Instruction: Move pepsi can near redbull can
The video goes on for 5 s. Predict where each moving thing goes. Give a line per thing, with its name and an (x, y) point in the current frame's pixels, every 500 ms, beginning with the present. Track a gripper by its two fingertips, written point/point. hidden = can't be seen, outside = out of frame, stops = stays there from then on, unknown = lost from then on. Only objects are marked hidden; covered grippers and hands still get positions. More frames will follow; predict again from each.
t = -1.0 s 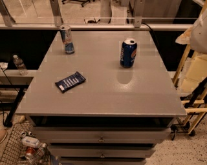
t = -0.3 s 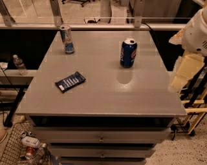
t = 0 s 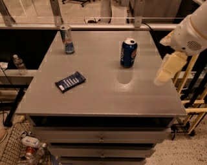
blue Pepsi can: (128, 53) (128, 53) (128, 53) (128, 53) (128, 53) (123, 56) (119, 56) (118, 53) (120, 49) (109, 46) (101, 44)
robot gripper with yellow fingers: (157, 83)/(160, 42) (144, 77)/(151, 42) (136, 73)/(147, 41) (132, 69)/(145, 40) (126, 66)/(139, 38) (120, 61)/(130, 43) (117, 58)/(126, 43) (116, 55)/(124, 39) (118, 51)/(125, 34) (106, 49)/(114, 32) (97, 46)/(105, 30)

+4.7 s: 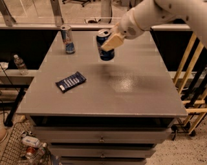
blue Pepsi can: (105, 45) (99, 43) (92, 41) (87, 41) (84, 42) (81, 43) (80, 44) (79, 44) stops
robot gripper with yellow fingers: (102, 48)/(110, 31) (95, 45)/(103, 30) (88, 43)/(96, 28) (82, 42)/(90, 28) (79, 43)/(87, 30) (77, 44)/(85, 32) (75, 45)/(84, 33) (74, 45)/(83, 34) (74, 46)/(83, 33) (72, 49)/(83, 32) (81, 50)/(93, 29)

